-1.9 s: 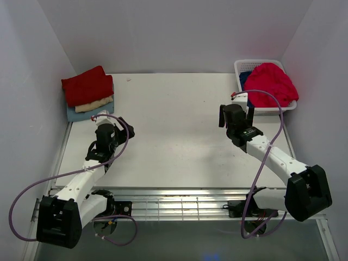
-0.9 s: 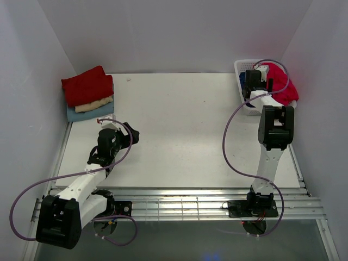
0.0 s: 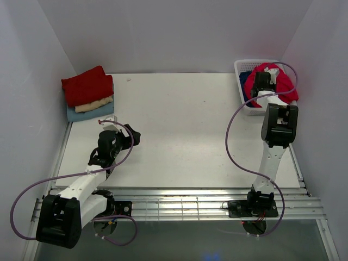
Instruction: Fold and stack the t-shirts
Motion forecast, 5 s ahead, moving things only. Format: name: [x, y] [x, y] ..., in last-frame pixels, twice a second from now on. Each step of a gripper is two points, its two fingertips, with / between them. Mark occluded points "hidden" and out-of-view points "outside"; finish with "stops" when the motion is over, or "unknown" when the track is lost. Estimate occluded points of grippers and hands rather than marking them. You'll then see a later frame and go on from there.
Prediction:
bright red t-shirt: [270, 85] [251, 84] [182, 90] [194, 134] [197, 144] [197, 144] [197, 144] [197, 144] [198, 143] [201, 143] [203, 143]
robot's left gripper: [125, 137]/[140, 133] [125, 138]/[140, 134] [124, 137]/[138, 132] [123, 138]/[137, 133] [130, 145]/[144, 141] [138, 141]/[153, 138] [139, 137]/[153, 135] [139, 138]/[153, 136] [140, 139]/[154, 138] [151, 140]/[164, 139] [169, 128]/[183, 130]
robot's right gripper: [277, 99]/[278, 99] [241, 69]/[242, 68] [199, 57]/[200, 56] [223, 123]/[225, 123] [217, 127]/[234, 127] [192, 135]/[204, 131] [175, 125]/[184, 121] [177, 127]/[178, 127] [187, 115]/[187, 115] [227, 111]/[228, 111] [259, 115]/[259, 115]

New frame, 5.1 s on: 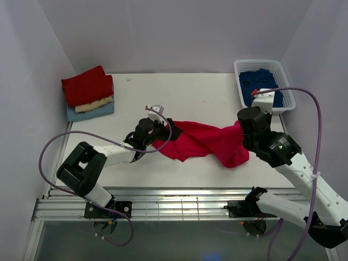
bright red t-shirt: [203, 142] [205, 142] [205, 142] [205, 142] [205, 142] [203, 140] [193, 130] [193, 98] [204, 103] [207, 140] [201, 141]
robot's left gripper: [169, 128]/[182, 130] [153, 138]/[168, 137] [146, 142]/[161, 140] [147, 142]/[156, 141] [152, 138]/[156, 138] [150, 139]/[150, 139] [141, 94]/[141, 94] [126, 66]/[126, 66] [107, 72]/[107, 72] [80, 86]/[80, 86] [117, 81]/[117, 81]
robot's right gripper: [261, 115]/[261, 115] [268, 117]/[268, 118] [268, 118]/[268, 118] [268, 118]/[268, 118] [269, 118]/[269, 118] [266, 118]/[266, 118] [257, 84]/[258, 85] [284, 36]/[285, 36] [335, 42]/[336, 42] outside [306, 38]/[307, 38]

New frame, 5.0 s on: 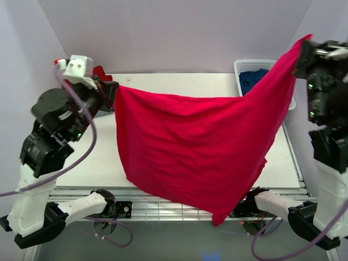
bright red t-shirt: [201, 141] [192, 104] [187, 57] [182, 96] [179, 125] [181, 131] [181, 132] [181, 132] [181, 132] [184, 130] [189, 127]
robot's left gripper: [117, 81]/[117, 81] [140, 43]/[140, 43] [99, 35]/[99, 35] [129, 126]/[129, 126] [127, 146]/[127, 145] [115, 133]/[123, 130] [141, 124]/[141, 124] [137, 115]/[137, 115] [136, 114]/[136, 114] [126, 113]/[126, 113] [129, 114]/[129, 114]
robot's right gripper: [306, 38]/[307, 38] [254, 14]/[254, 14] [280, 8]/[281, 8] [224, 125]/[224, 125] [225, 140]/[226, 140] [220, 147]/[235, 143] [214, 120]/[214, 120] [211, 104]/[212, 104] [215, 98]/[215, 98] [224, 100]/[225, 100] [233, 100]/[234, 100]

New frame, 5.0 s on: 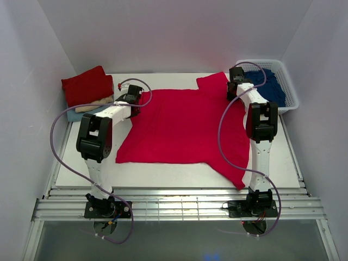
robot's left gripper: [129, 114]/[129, 114] [134, 103]/[134, 103] [131, 103]/[131, 103] [129, 96]/[129, 96] [126, 96]/[126, 96] [121, 81]/[121, 81] [146, 118]/[146, 118] [148, 138]/[148, 138] [147, 145]/[147, 145] [145, 145]/[145, 145] [143, 145]/[143, 145]
robot's right gripper: [233, 100]/[234, 100] [233, 100]/[233, 100] [233, 100]/[234, 100] [233, 100]/[234, 100] [233, 100]/[233, 100] [231, 100]/[234, 100] [212, 104]/[220, 102] [209, 142]/[220, 140] [216, 155]/[222, 154] [215, 153]/[219, 153] [215, 154]/[216, 154]

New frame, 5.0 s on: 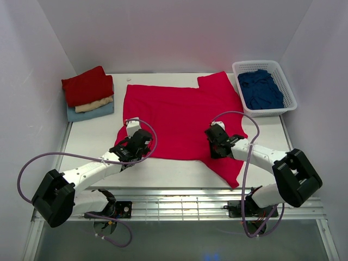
robot's left gripper: [143, 145]/[143, 145] [143, 145]/[143, 145] [143, 145]/[143, 145] [143, 146]/[143, 146] [143, 146]/[143, 146] [142, 146]/[142, 146] [141, 147]/[141, 147] [146, 132]/[146, 132] [130, 94]/[131, 94] [129, 93]/[130, 93] [126, 83]/[127, 83]
robot's right gripper: [215, 154]/[215, 154] [208, 161]/[209, 161] [204, 180]/[204, 180] [183, 185]/[191, 180] [203, 171]/[203, 170] [208, 175]/[209, 175] [202, 178]/[202, 178] [195, 153]/[199, 152] [208, 119]/[216, 119] [209, 95]/[216, 96] [212, 88]/[220, 89]

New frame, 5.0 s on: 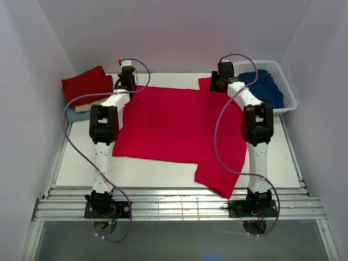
bright red t-shirt: [186, 128] [186, 128] [186, 128] [186, 128] [186, 128] [186, 128] [183, 131] [182, 134] stops
robot's left gripper: [127, 83]/[127, 83] [125, 89]/[126, 88] [122, 92]/[122, 92] [129, 94]/[129, 94] [127, 105]/[127, 105] [127, 105]/[127, 105] [126, 105]/[126, 105] [128, 98]/[130, 97] [122, 83]/[128, 81] [120, 92]/[124, 91] [116, 93]/[121, 93]
robot's right gripper: [212, 88]/[221, 89] [211, 95]/[220, 95] [212, 98]/[221, 99] [181, 123]/[181, 123] [161, 136]/[161, 136] [154, 149]/[155, 149] [151, 161]/[152, 161] [148, 156]/[152, 153] [194, 86]/[202, 85] [207, 88]/[214, 88] [210, 83]/[223, 82]

